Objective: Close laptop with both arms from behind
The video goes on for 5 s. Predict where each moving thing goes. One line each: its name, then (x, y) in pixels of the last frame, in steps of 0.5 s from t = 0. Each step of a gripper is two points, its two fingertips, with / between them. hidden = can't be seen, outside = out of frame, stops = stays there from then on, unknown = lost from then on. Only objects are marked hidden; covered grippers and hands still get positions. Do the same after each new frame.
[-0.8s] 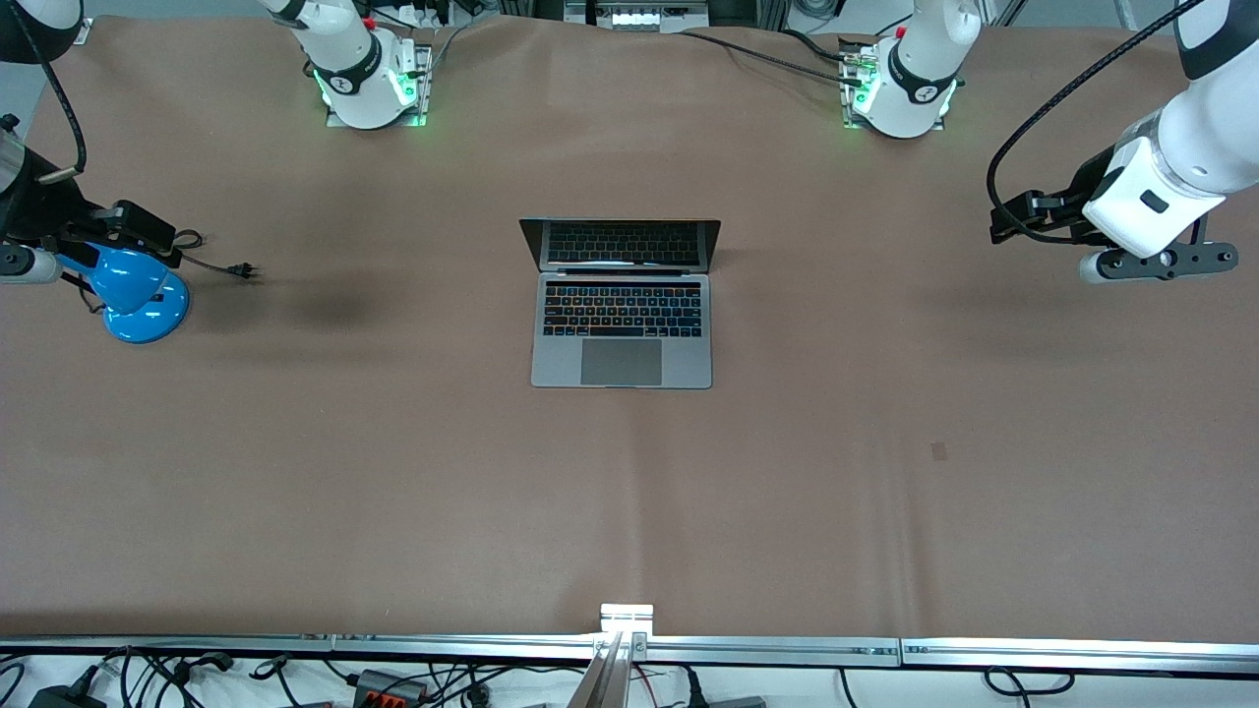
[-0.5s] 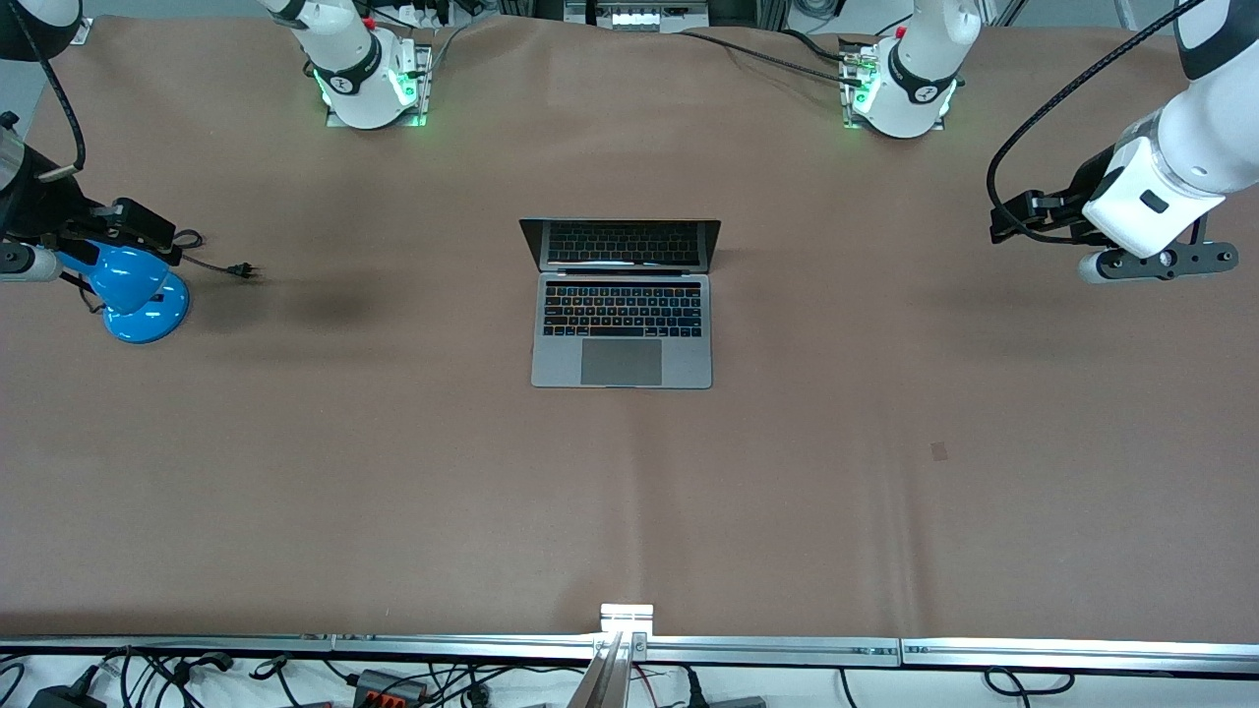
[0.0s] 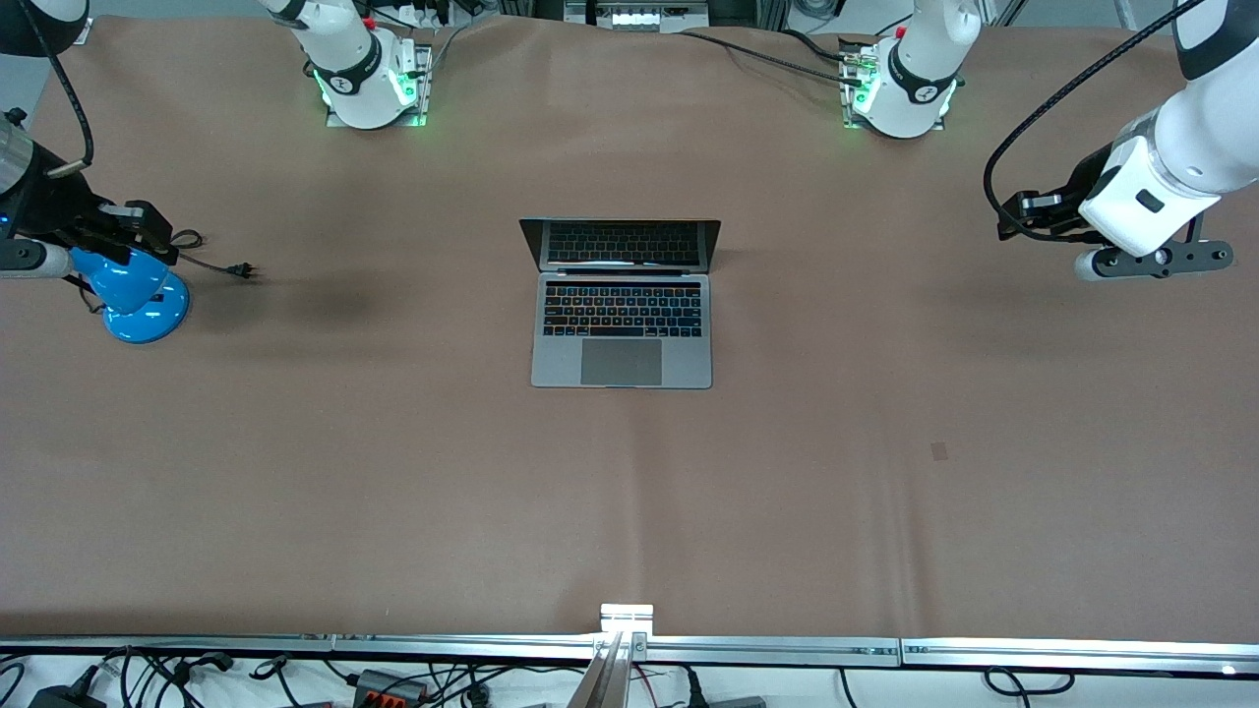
silver laptop: (622, 303) (622, 303) (622, 303) (622, 303) (622, 303) (622, 306) (622, 316) (622, 326) stops
robot's left gripper: (1000, 233)/(1052, 230) (1000, 215)/(1002, 215) (832, 214)/(833, 214) (741, 160)/(741, 160) (706, 201)/(707, 201) (691, 232)/(691, 233) (699, 288)/(700, 288) (697, 314)/(698, 314) (702, 326)/(703, 326) stops
robot's right gripper: (126, 259)/(174, 259) (167, 249)/(167, 249) (302, 232)/(303, 232) (468, 183)/(468, 182) (535, 185)/(536, 185) (539, 227)/(540, 227) (535, 258)/(535, 258) (547, 312)/(548, 311) (556, 347)/(557, 347) (554, 354)/(554, 354) (545, 370)/(546, 370)

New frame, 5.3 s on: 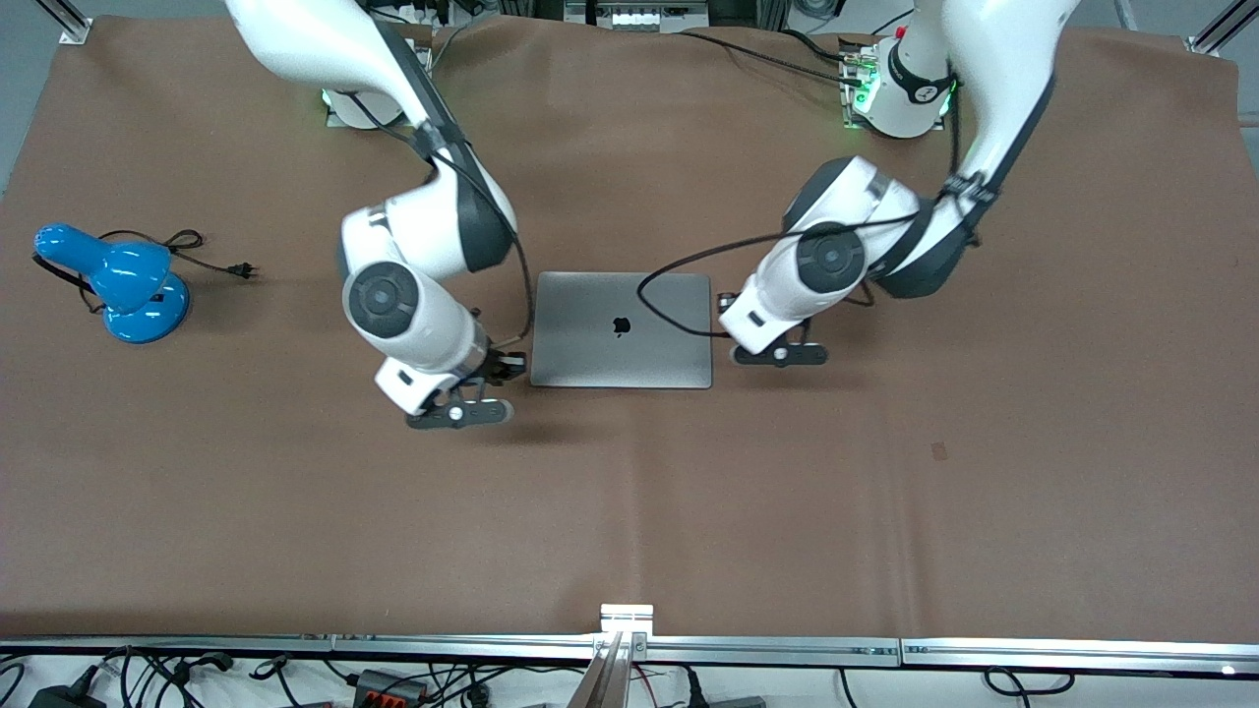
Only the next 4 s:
robot's left gripper: (746, 314)/(747, 314) (953, 275)/(957, 276) (1059, 259)/(1116, 263) (1032, 266)/(1109, 266) (1039, 275)/(1115, 273) (1056, 281)/(1131, 276) (1050, 280)/(1125, 275) stops
robot's right gripper: (495, 380)/(496, 380) (361, 354)/(368, 354) (245, 349)/(306, 349) (126, 351)/(199, 357) (58, 332)/(136, 337) (70, 307)/(147, 311) (96, 254)/(171, 255) (102, 244)/(176, 244) (101, 243)/(176, 243)

